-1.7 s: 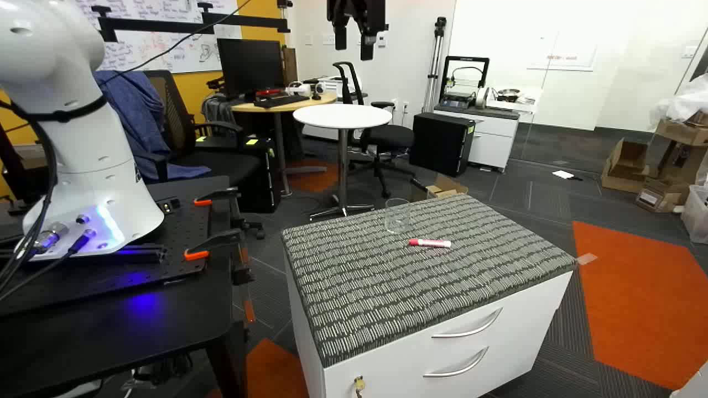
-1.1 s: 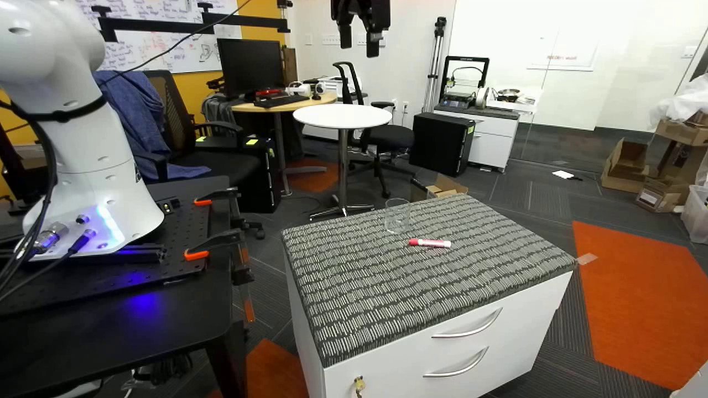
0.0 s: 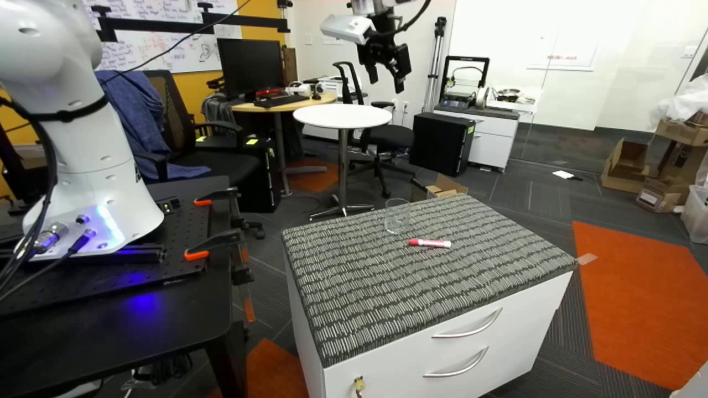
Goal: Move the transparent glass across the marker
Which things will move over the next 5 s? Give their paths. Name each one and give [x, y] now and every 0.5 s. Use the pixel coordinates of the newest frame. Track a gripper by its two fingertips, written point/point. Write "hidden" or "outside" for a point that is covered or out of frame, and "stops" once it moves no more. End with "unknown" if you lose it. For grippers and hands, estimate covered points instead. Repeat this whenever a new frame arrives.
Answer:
gripper: [401, 92]/[376, 84] [410, 123]/[386, 113] [421, 153]/[397, 143] [421, 164]/[398, 153] [421, 168]/[397, 157] [424, 182]/[401, 171] [424, 198]/[403, 185] [425, 209]/[406, 195] [424, 220]/[406, 205] [418, 225]/[402, 209] [415, 224]/[407, 216]

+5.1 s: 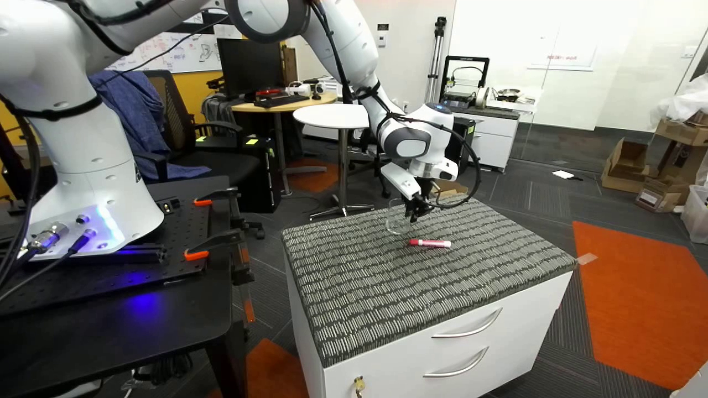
transparent glass: [399, 217] [403, 214] [409, 210] [421, 209] [430, 214] [434, 225] [438, 235] [440, 244] [441, 253] [440, 260] [440, 261]
gripper: [414, 222]/[408, 217] [413, 217]/[412, 216] [417, 212]/[416, 211] [433, 208]/[432, 207] [440, 215]/[439, 214] [445, 225]/[444, 224] [447, 237]/[446, 236] [448, 246]/[447, 245] [448, 254]/[448, 253] [449, 259]/[448, 249] [453, 256]/[449, 235]

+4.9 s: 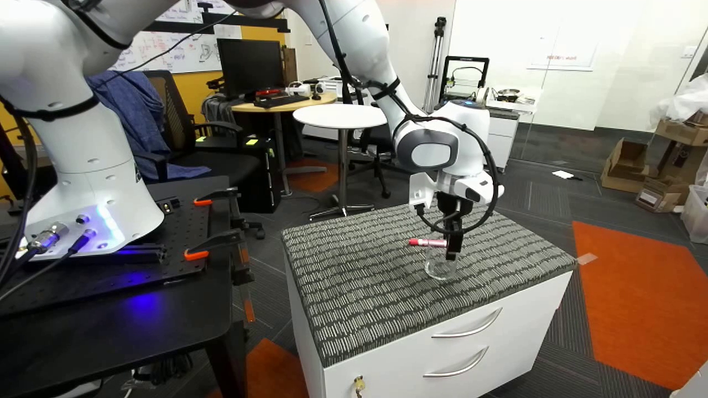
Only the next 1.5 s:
gripper: [451, 259]/[448, 240] [459, 237]/[454, 215] [454, 210]/[445, 191] [446, 197]/[434, 179]

